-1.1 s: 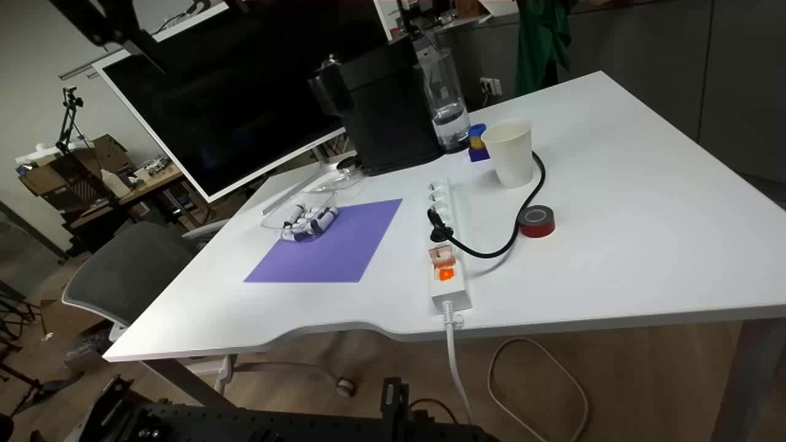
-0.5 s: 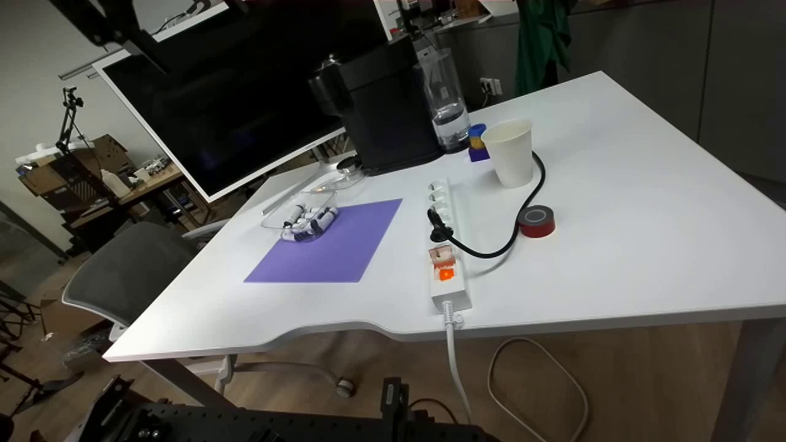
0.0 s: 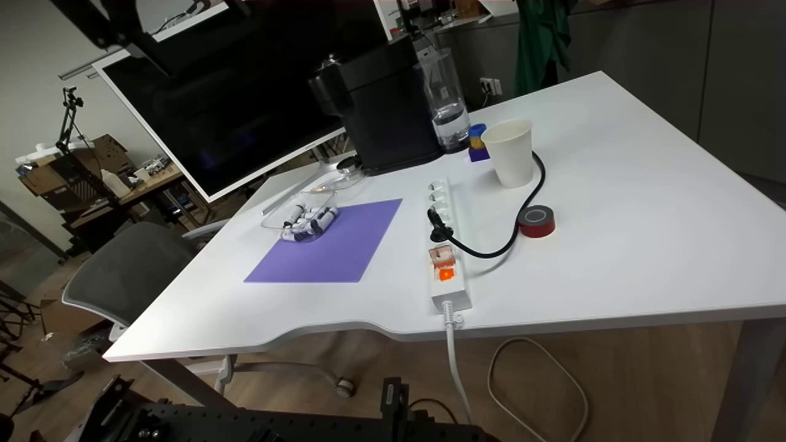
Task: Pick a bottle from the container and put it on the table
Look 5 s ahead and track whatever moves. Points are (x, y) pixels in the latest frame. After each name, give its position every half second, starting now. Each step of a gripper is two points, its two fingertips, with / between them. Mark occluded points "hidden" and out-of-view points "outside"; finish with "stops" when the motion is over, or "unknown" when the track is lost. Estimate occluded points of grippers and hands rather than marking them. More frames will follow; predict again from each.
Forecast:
black two-finger gripper: (171, 76)/(249, 16) (254, 93)/(312, 47) (273, 136)/(328, 103) (288, 160)/(330, 140) (288, 171)/(325, 154) (286, 183)/(315, 172) (286, 196)/(313, 187) (287, 206)/(313, 198) (289, 209)/(311, 203) (290, 213)/(310, 207) (289, 209)/(305, 205)

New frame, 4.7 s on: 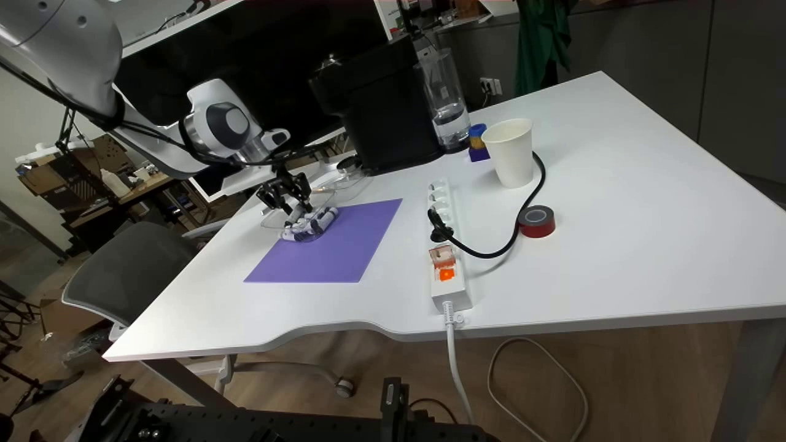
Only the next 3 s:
small white bottle with dark cap: (295, 216) (291, 207) (290, 203) (306, 218) (333, 241) (346, 250) (346, 250)
black two-finger gripper: (291, 214)/(308, 209) (288, 205)/(302, 202) (288, 201)/(301, 199) (303, 215)/(316, 214) (329, 238)/(342, 236) (335, 241)/(354, 239) (327, 233)/(354, 230)

